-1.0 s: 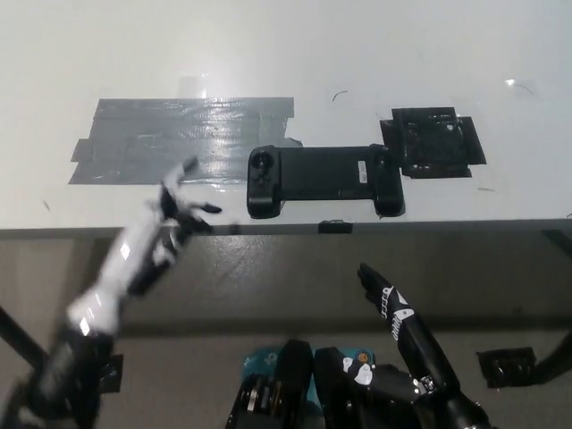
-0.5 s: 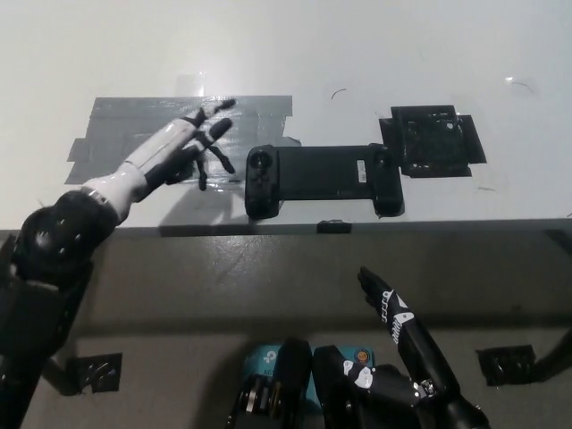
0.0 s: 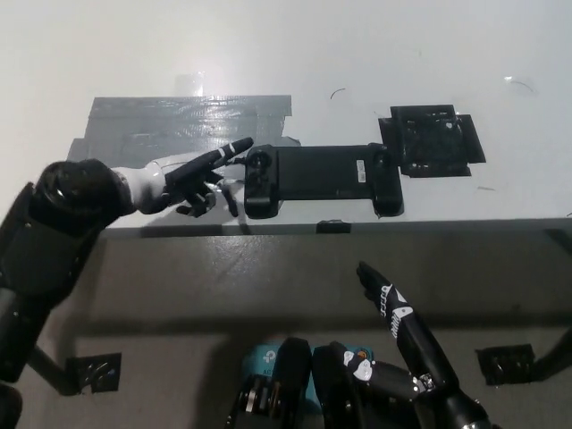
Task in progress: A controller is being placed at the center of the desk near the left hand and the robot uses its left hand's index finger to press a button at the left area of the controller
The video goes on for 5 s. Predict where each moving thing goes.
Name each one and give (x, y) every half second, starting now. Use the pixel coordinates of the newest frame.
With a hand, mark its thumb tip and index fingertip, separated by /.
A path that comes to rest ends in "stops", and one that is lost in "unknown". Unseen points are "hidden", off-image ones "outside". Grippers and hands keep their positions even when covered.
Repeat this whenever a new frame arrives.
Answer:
left robot hand: (251, 141)/(248, 161) (227, 125)/(235, 159) (234, 131)/(243, 168) (240, 139)/(246, 177) (244, 142)/(249, 179) (257, 138)/(260, 174) (261, 133)/(263, 168) (263, 134)/(264, 167) (274, 147)/(271, 181) (282, 154)/(274, 184) (273, 148)/(268, 183)
right robot hand: (333, 343)/(361, 263) (333, 335)/(356, 256) (333, 334)/(355, 256) (333, 332)/(353, 256) (333, 331)/(352, 256) (333, 329)/(350, 255) (333, 328)/(350, 255) stops

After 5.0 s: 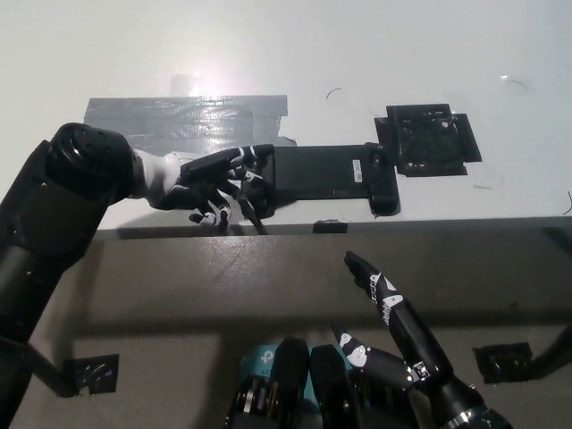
left robot hand: (273, 148)/(268, 183) (261, 142)/(259, 179) (253, 135)/(252, 172) (251, 134)/(251, 171) (255, 136)/(254, 173) (267, 151)/(248, 186) (279, 189)/(234, 196) (283, 190)/(240, 248) (293, 201)/(265, 265) (251, 379)/(294, 325) (239, 372)/(267, 327)
right robot hand: (334, 324)/(348, 252) (334, 323)/(348, 251) (334, 322)/(348, 251) (335, 319)/(348, 249) (335, 315)/(348, 247) (333, 309)/(345, 241) (333, 306)/(342, 239) (335, 310)/(345, 243) (335, 314)/(344, 248) (322, 357)/(345, 256) (325, 380)/(349, 278)

